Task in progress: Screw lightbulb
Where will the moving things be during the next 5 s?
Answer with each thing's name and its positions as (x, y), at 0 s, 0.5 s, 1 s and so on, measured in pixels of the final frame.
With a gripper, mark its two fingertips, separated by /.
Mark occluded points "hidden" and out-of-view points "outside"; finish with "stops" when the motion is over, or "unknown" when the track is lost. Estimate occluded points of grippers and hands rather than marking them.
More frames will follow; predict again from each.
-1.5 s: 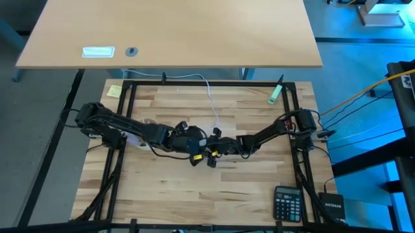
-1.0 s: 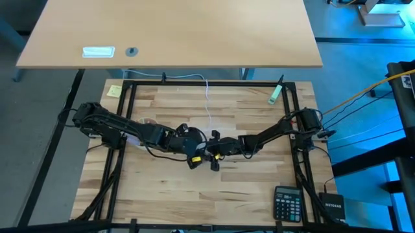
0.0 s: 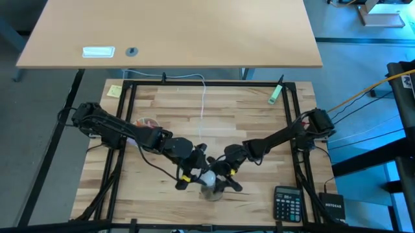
white lightbulb: (207, 179) (206, 182) (205, 185) (203, 180) (201, 173) (201, 169) (206, 166) (206, 163) (207, 160) (207, 157) (208, 155)
round lamp base with white cord: (211, 191) (211, 194) (211, 197) (209, 188) (208, 176) (207, 170) (209, 167) (209, 165) hidden hidden hidden
robot's left gripper: (212, 170)/(208, 180) (212, 178)/(206, 187) (212, 176)/(205, 188) (211, 173)/(204, 187) (211, 163)/(207, 177) (212, 155)/(209, 170) (213, 148)/(212, 163) (205, 145)/(206, 160) (196, 149)/(202, 160) (198, 147)/(206, 158) (201, 148)/(209, 158)
robot's right gripper: (212, 193)/(207, 187) (213, 203)/(206, 197) (210, 198)/(204, 192) (208, 193)/(203, 186) (205, 181)/(203, 173) (204, 172)/(203, 164) (207, 171)/(206, 163) (206, 167)/(205, 160) (205, 162)/(205, 155) stops

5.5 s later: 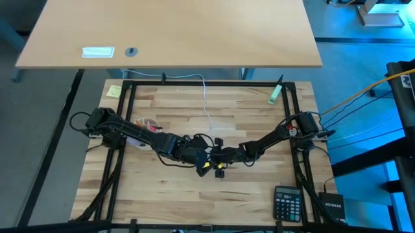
white lightbulb: (209, 155) (209, 155) (209, 157) (208, 162) (211, 171) (215, 181) (218, 189) (217, 188) (215, 187) (212, 182) (211, 180)
round lamp base with white cord: hidden hidden hidden (213, 170) (217, 181) (222, 195) (226, 206) (225, 205) (223, 203) (219, 198) (218, 197)
robot's left gripper: (201, 150)/(209, 160) (202, 148)/(209, 158) (203, 150)/(207, 159) (205, 154)/(208, 164) (213, 167)/(212, 177) (218, 176)/(213, 186) (223, 180)/(215, 189) (222, 179)/(215, 189) (220, 176)/(211, 190) (218, 173)/(210, 187) (219, 172)/(211, 186)
robot's right gripper: (204, 163)/(205, 155) (204, 163)/(205, 155) (204, 164)/(204, 157) (206, 171)/(205, 163) (213, 188)/(210, 181) (220, 198)/(215, 192) (227, 207)/(220, 203) (224, 205)/(218, 200) (222, 203)/(216, 197) (218, 198)/(213, 193) (217, 197)/(212, 192)

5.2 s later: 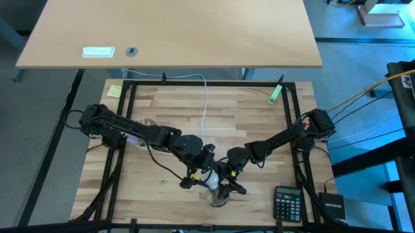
white lightbulb: (211, 180) (207, 173) (204, 166) (205, 158) (205, 150) (205, 148) (205, 148) (205, 149) (205, 149) (205, 153) (205, 164)
round lamp base with white cord: (217, 196) (211, 185) (209, 169) (210, 160) (210, 152) (210, 151) (210, 151) (210, 151) (210, 151) (210, 158) (210, 173)
robot's left gripper: (219, 170)/(211, 184) (217, 163)/(211, 179) (214, 154)/(210, 169) (211, 142)/(211, 157) (207, 137)/(211, 152) (201, 136)/(207, 149) (201, 140)/(208, 152) (202, 143)/(207, 156) (203, 144)/(207, 154) (203, 145)/(207, 155) (205, 155)/(206, 165)
robot's right gripper: (215, 196)/(210, 190) (210, 187)/(206, 180) (208, 172)/(207, 164) (208, 163)/(208, 155) (207, 154)/(207, 147) (207, 153)/(208, 146) (207, 153)/(207, 146) (206, 153)/(207, 146) (206, 154)/(207, 146) (206, 154)/(207, 146) (207, 172)/(205, 165)

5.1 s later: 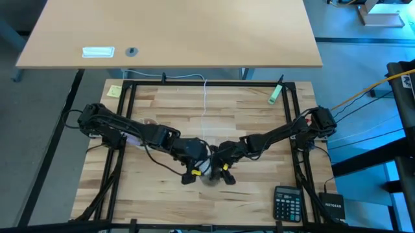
white lightbulb: (205, 166) (207, 182) (209, 185) (208, 178) (206, 169) (207, 163) (211, 151) (215, 146) stops
round lamp base with white cord: (210, 176) (217, 195) (219, 199) (215, 193) (208, 184) (208, 175) (213, 161) (219, 153) stops
robot's left gripper: (206, 159)/(206, 170) (213, 174)/(208, 185) (215, 177)/(208, 187) (215, 173)/(206, 188) (213, 156)/(207, 173) (214, 152)/(209, 169) (220, 139)/(216, 157) (215, 115)/(217, 133) (208, 132)/(210, 147) (212, 143)/(215, 156) (212, 142)/(215, 155)
robot's right gripper: (208, 179)/(205, 172) (219, 201)/(213, 195) (221, 203)/(214, 197) (217, 199)/(211, 193) (210, 188)/(205, 180) (208, 181)/(205, 173) (213, 165)/(211, 156) (218, 156)/(216, 148) (221, 149)/(221, 142) (217, 152)/(217, 145) (215, 156)/(214, 146)

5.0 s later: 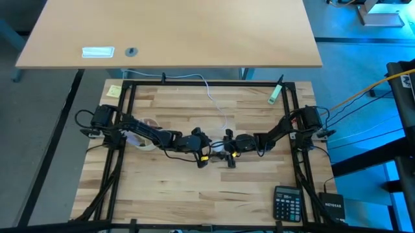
white lightbulb: (217, 147) (218, 147) (219, 146) (220, 143) (219, 139) (221, 140) (222, 141) (223, 141) (223, 143) (224, 148) (225, 154)
round lamp base with white cord: (219, 152) (219, 152) (219, 152) (218, 151) (217, 149) (218, 150) (218, 150) (219, 150) (219, 152) (218, 158) (218, 166)
robot's left gripper: (212, 142)/(215, 155) (211, 141)/(214, 153) (221, 144)/(223, 157) (220, 144)/(222, 153) (217, 145)/(218, 151) (219, 146)/(221, 152) (220, 144)/(221, 150) (219, 144)/(221, 150) (220, 144)/(221, 151) (221, 163)/(220, 169) (221, 168)/(219, 174)
robot's right gripper: (215, 156)/(214, 146) (217, 157)/(216, 145) (225, 155)/(224, 143) (226, 151)/(226, 139) (228, 147)/(227, 135) (230, 149)/(230, 137) (233, 146)/(233, 132) (222, 150)/(224, 136) (222, 151)/(223, 139) (229, 163)/(223, 154) (232, 168)/(222, 159)

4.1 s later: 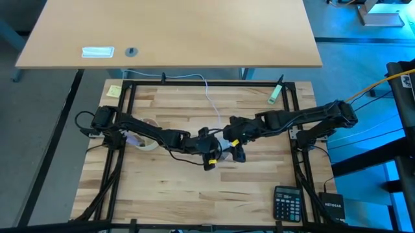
white lightbulb: (223, 144) (224, 149) (225, 155) (226, 160) (227, 149) (222, 133) (219, 130) (220, 131) (220, 133) stops
round lamp base with white cord: (219, 152) (218, 160) (218, 167) (218, 173) (221, 162) (218, 145) (216, 141) (215, 141) stops
robot's left gripper: (220, 145)/(221, 152) (221, 165)/(220, 172) (221, 167)/(220, 174) (220, 167)/(219, 174) (223, 158)/(222, 164) (219, 139)/(222, 144) (216, 133)/(219, 139) (214, 133)/(217, 138) (214, 133)/(217, 138) (214, 136)/(217, 142) (214, 136)/(217, 142)
robot's right gripper: (223, 151)/(223, 141) (230, 165)/(223, 156) (231, 167)/(222, 158) (228, 168)/(218, 155) (237, 152)/(232, 135) (243, 140)/(243, 124) (231, 135)/(233, 119) (228, 142)/(230, 127) (223, 142)/(225, 127) stops

